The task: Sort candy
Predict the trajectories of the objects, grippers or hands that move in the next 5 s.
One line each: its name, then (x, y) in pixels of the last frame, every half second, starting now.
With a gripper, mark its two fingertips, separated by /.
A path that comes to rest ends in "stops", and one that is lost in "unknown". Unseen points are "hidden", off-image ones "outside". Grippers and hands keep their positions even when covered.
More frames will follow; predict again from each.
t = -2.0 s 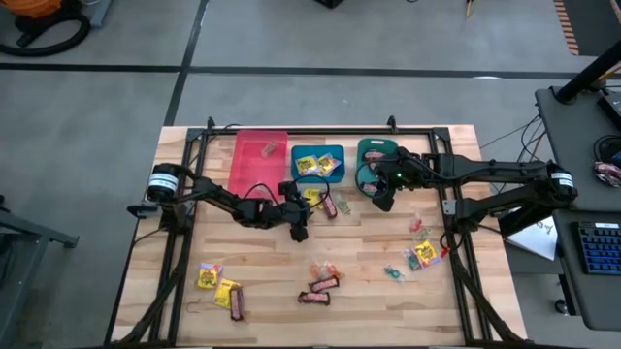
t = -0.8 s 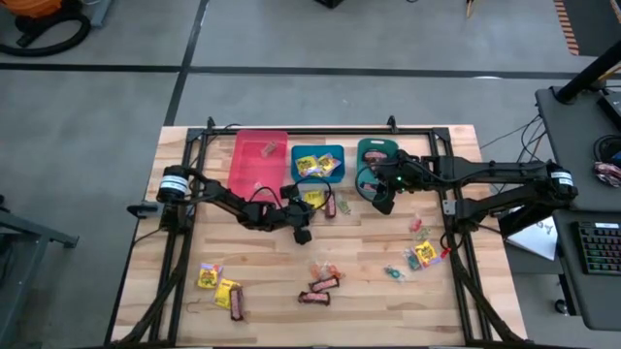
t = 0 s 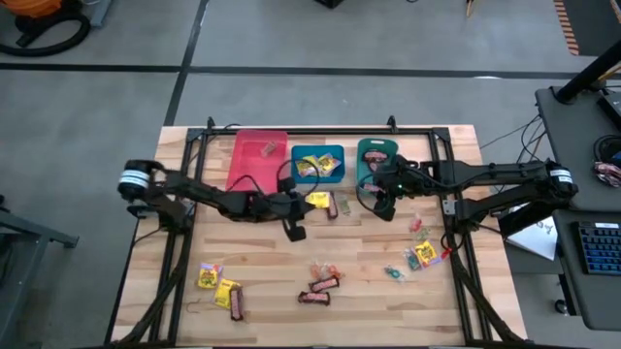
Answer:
yellow candy packet: (317, 200) (311, 172) (311, 155) (314, 159) (312, 165) stops
robot's left gripper: (315, 207)/(315, 207) (307, 178)/(307, 178) (308, 161)/(308, 161) (313, 162)/(313, 162) (310, 161)/(312, 166) (304, 194)/(303, 201) (299, 203)/(298, 210) (300, 200)/(299, 211) (299, 200)/(300, 211) (299, 203)/(300, 209) (303, 216)/(303, 216)

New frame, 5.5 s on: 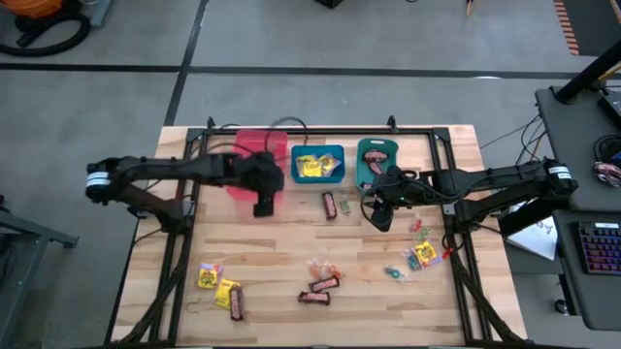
blue wrapped hard candy: (394, 273) (394, 273) (394, 273) (394, 273) (394, 273) hidden hidden hidden hidden (341, 255) (333, 248)
robot's left gripper: (282, 189)/(282, 189) (256, 154)/(256, 154) (256, 157)/(256, 157) (255, 154)/(258, 158) (264, 153)/(267, 158) (292, 190)/(293, 196) (295, 211)/(295, 218) (301, 215)/(301, 222) (307, 221)/(306, 227) (322, 243)/(319, 250) (324, 245)/(322, 252)
robot's right gripper: (365, 203)/(367, 196) (365, 204)/(368, 196) (365, 204)/(368, 196) (365, 205)/(368, 198) (367, 231)/(369, 224) (385, 268)/(389, 262) (393, 280)/(397, 274) (389, 276)/(390, 275) (367, 267)/(367, 267) (335, 259)/(335, 259) (327, 249)/(327, 249)

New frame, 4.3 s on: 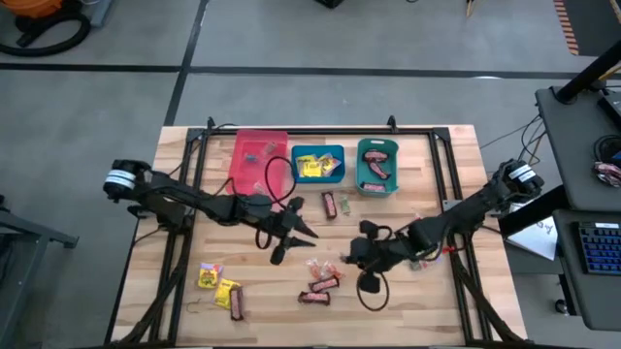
blue wrapped hard candy: (343, 258) (336, 251) (329, 244) (323, 236) (295, 195) hidden hidden hidden hidden hidden hidden
robot's left gripper: (318, 239)/(316, 245) (323, 246)/(321, 252) (324, 246)/(322, 250) (321, 237)/(321, 237) (286, 182)/(286, 182) (257, 154)/(257, 154) (255, 153)/(258, 155) (273, 167)/(275, 170) (283, 178)/(285, 182) stops
robot's right gripper: (346, 261)/(346, 261) (328, 254)/(328, 254) (326, 246)/(326, 246) (328, 232)/(327, 224) (331, 220)/(332, 208) (331, 221)/(333, 210) (331, 221)/(333, 211) (333, 214)/(337, 206) (339, 208)/(344, 201) (333, 213)/(339, 205) (326, 212)/(334, 202)

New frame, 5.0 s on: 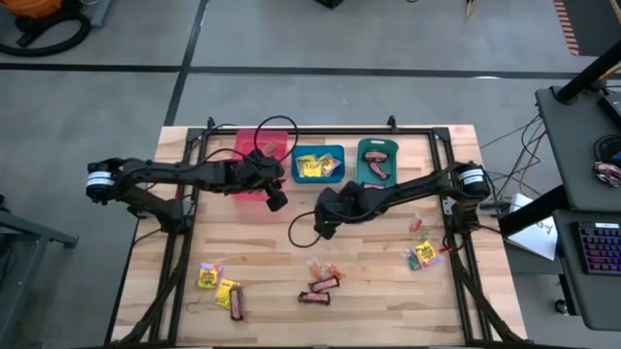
robot's left gripper: (283, 176)/(285, 180) (277, 171)/(279, 175) (276, 171)/(278, 175) (276, 171)/(278, 175) (280, 183)/(281, 187) (280, 201)/(281, 205) stops
robot's right gripper: (326, 212)/(334, 202) (325, 209)/(334, 200) (323, 211)/(332, 203) (325, 212)/(328, 208) (324, 216)/(325, 215) (356, 185)/(356, 185) (371, 161)/(371, 161) (375, 157)/(375, 156) (375, 167)/(375, 167) (379, 162)/(382, 157) (377, 164)/(379, 160)

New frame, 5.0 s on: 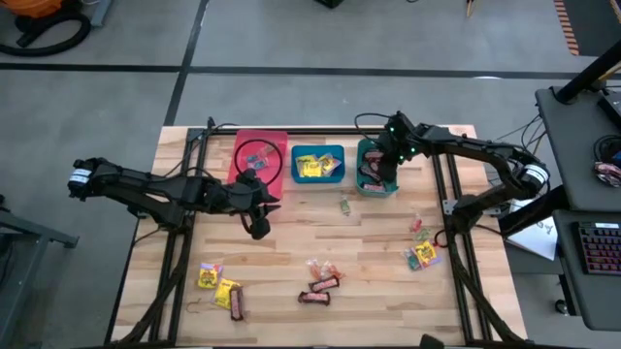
robot's left gripper: (279, 201)/(280, 206) (257, 230)/(259, 234) (225, 264)/(228, 267) (209, 275)/(214, 278) (209, 268)/(220, 275) (213, 268)/(217, 271) (220, 261)/(220, 261) (258, 231)/(258, 231) (296, 201)/(296, 201) (311, 161)/(311, 161) (314, 162)/(314, 162)
robot's right gripper: (377, 164)/(379, 160) (376, 177)/(377, 174) (375, 188)/(376, 185) (375, 191)/(375, 188) (375, 191)/(375, 188) (375, 191)/(375, 189) (375, 192)/(375, 189) (371, 202)/(371, 199) (368, 217)/(367, 214) (367, 208)/(367, 206) (368, 205)/(369, 203)

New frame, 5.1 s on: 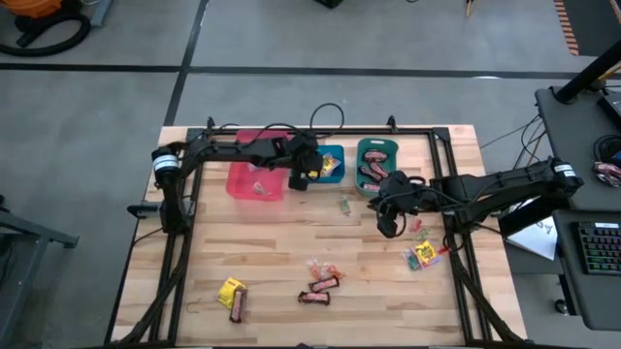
robot's left gripper: (314, 161)/(314, 161) (313, 156)/(312, 161) (310, 171)/(310, 178) (290, 179)/(291, 184) (285, 186)/(286, 191) (282, 188)/(284, 193) (283, 188)/(284, 194) (293, 202)/(293, 208) (295, 205)/(295, 211) (296, 213)/(297, 225) (301, 215)/(300, 228)
robot's right gripper: (369, 206)/(369, 203) (365, 203)/(366, 201) (357, 212)/(359, 210) (351, 212)/(353, 210) (342, 213)/(344, 211) (342, 214)/(349, 209) (341, 213)/(350, 208) (345, 215)/(345, 214) (333, 223)/(333, 223) (308, 225)/(308, 224) (306, 222)/(306, 221)

